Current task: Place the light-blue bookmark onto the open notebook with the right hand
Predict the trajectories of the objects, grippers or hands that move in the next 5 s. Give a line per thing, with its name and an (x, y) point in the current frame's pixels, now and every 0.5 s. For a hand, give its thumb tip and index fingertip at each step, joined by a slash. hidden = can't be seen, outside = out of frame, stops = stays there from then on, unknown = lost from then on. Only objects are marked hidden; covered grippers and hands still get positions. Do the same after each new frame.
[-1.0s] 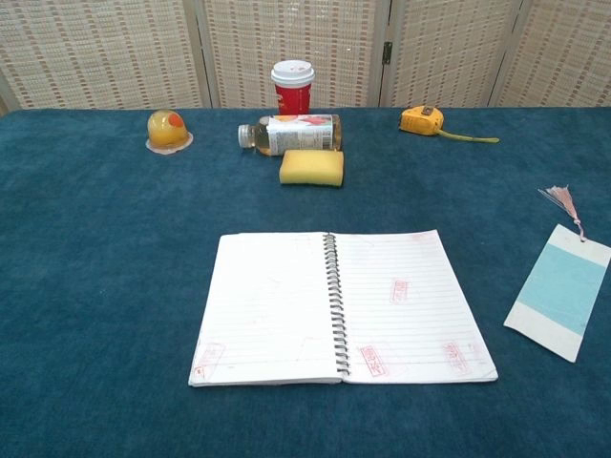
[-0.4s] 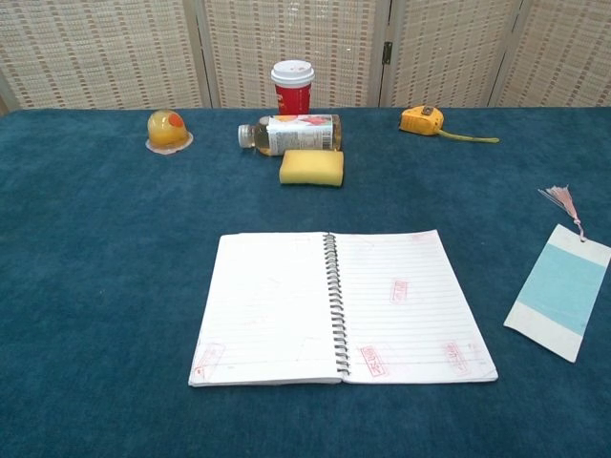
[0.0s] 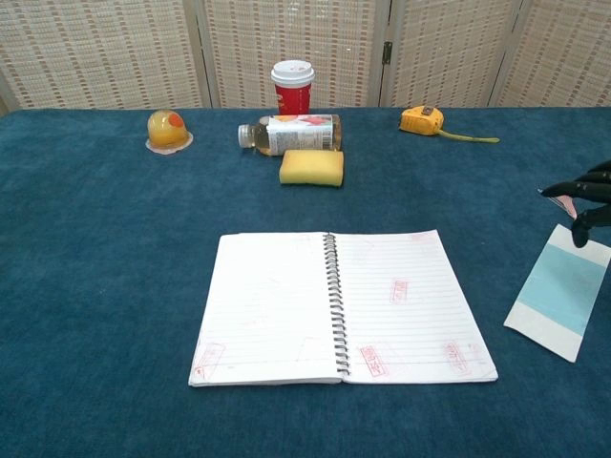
light-blue bookmark with pink tassel: (561, 288) (561, 288) (561, 288) (564, 288) (568, 281) (518, 256) (416, 274) (393, 299) (387, 303) (388, 306) (391, 307)
silver and black robot hand: (609, 291)/(579, 244) (604, 320)/(527, 270) (601, 325)/(522, 275) (598, 324)/(525, 277) (591, 312)/(534, 273) (541, 283)/(485, 248) (445, 289)/(385, 267) (424, 305)/(359, 291) (417, 311)/(351, 298) (419, 316)/(353, 303) (423, 318)/(357, 303)

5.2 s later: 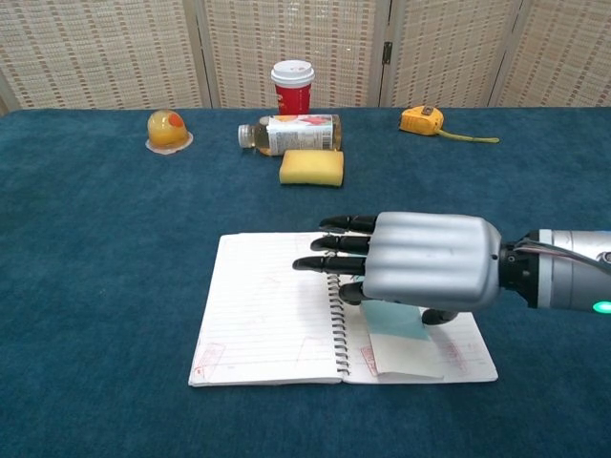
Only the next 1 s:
silver and black robot hand: (424, 318)/(357, 302) (432, 299)/(340, 267) outside

